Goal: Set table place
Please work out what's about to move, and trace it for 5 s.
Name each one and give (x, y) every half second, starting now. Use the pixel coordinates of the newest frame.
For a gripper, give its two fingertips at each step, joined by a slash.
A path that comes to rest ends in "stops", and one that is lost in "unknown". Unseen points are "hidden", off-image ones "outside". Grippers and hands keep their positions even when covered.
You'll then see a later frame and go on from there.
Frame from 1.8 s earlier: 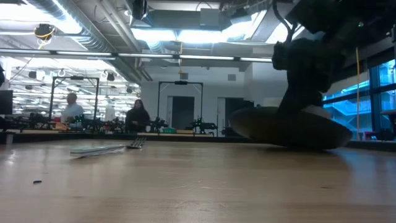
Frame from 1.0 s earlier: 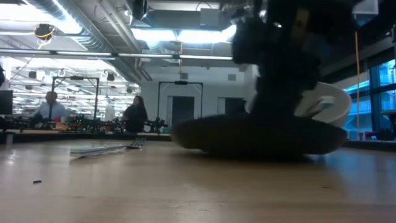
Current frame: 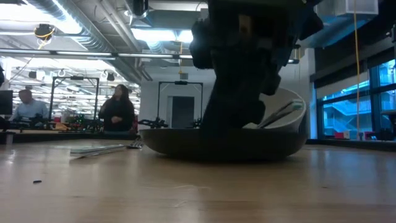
white ribbed bowl: (259, 114) (259, 114) (259, 114) (259, 114) (259, 114) (259, 114) (256, 115) (256, 114) (259, 110) (255, 93) (238, 91)
utensil with green and white handle: (277, 116) (271, 115) (271, 115) (271, 115) (271, 115) (270, 113) (249, 105) (244, 113) (258, 107) (281, 62) (279, 57)
robot's right gripper: (201, 134)/(206, 143) (169, 69)/(174, 84) (235, 55)/(235, 56) (248, 70)/(248, 71) (243, 71)/(244, 74) (254, 86)/(254, 88) (253, 88)/(253, 87) (254, 93)/(254, 93) (263, 109)/(262, 108) (252, 97)/(252, 97) (231, 93)/(231, 93)

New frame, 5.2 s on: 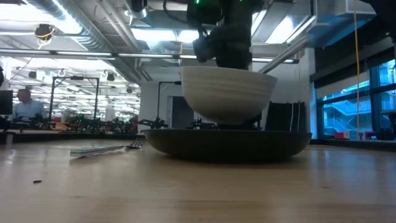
white ribbed bowl: (228, 95) (230, 99) (225, 105) (222, 108) (220, 112) (219, 116) (216, 118) (214, 117) (216, 117) (219, 118) (222, 119)
utensil with green and white handle: (270, 66) (274, 71) (266, 80) (263, 86) (262, 91) (260, 95) stops
robot's right gripper: (229, 100)/(229, 100) (231, 108)/(231, 108) (228, 118)/(229, 118) (229, 123)/(229, 124) (225, 123)/(226, 124) (228, 133)/(229, 134) (228, 125)/(229, 126) (222, 91)/(223, 93) (217, 93)/(217, 93) (240, 119)/(240, 119) (248, 119)/(248, 119)

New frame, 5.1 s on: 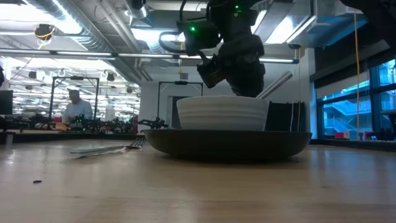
robot's left gripper: outside outside outside outside outside outside (102, 6)/(100, 2) (104, 11)/(102, 7) (107, 25)/(106, 21) stops
robot's right gripper: (253, 118)/(253, 119) (230, 89)/(230, 89) outside outside outside (308, 6)/(307, 7) (322, 20)/(321, 21) (325, 24)/(324, 25) (324, 31)/(324, 31) stops

